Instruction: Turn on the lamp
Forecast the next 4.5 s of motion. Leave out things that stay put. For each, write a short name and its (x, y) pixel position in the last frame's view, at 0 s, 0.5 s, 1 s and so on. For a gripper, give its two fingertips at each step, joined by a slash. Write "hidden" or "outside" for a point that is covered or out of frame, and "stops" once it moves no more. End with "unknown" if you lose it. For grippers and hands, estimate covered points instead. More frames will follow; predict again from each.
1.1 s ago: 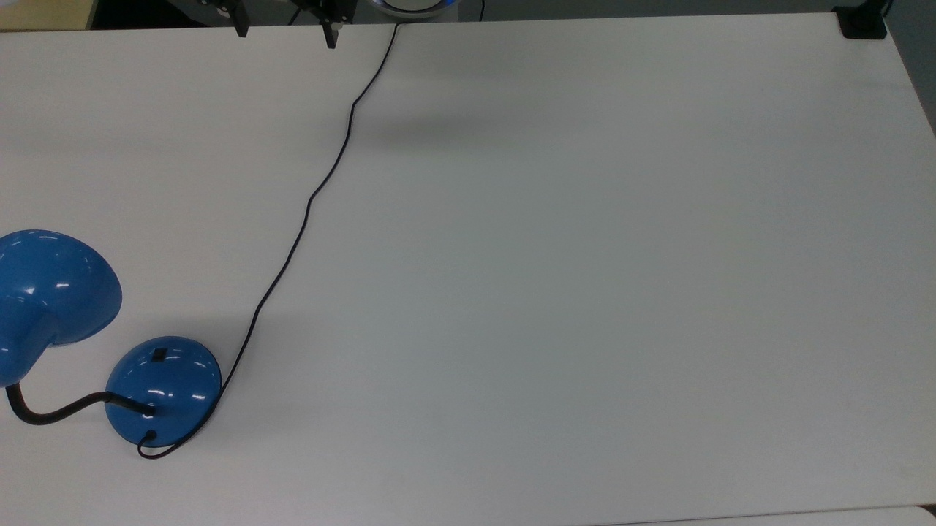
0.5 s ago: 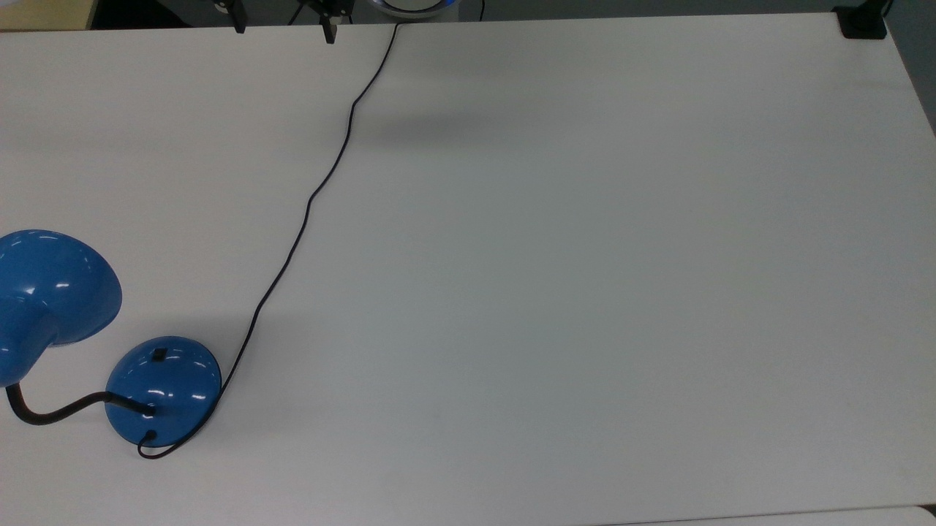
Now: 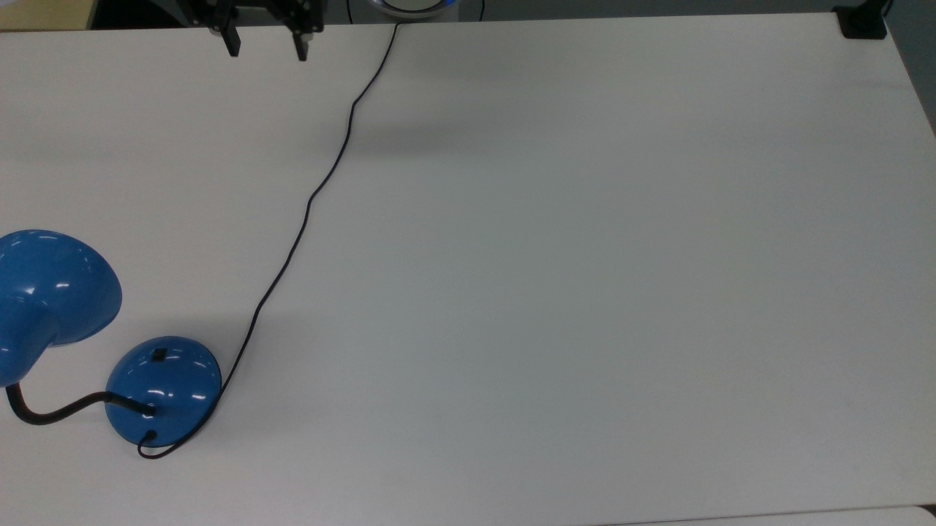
gripper: (238, 53)/(299, 57) (226, 158)/(227, 158) (169, 280)/(170, 280) (159, 326)/(160, 326) (153, 348)/(153, 348) (156, 354)/(156, 354) (154, 362)/(155, 362) (140, 360)/(141, 360) (230, 250)/(231, 250) (297, 90)/(341, 94)

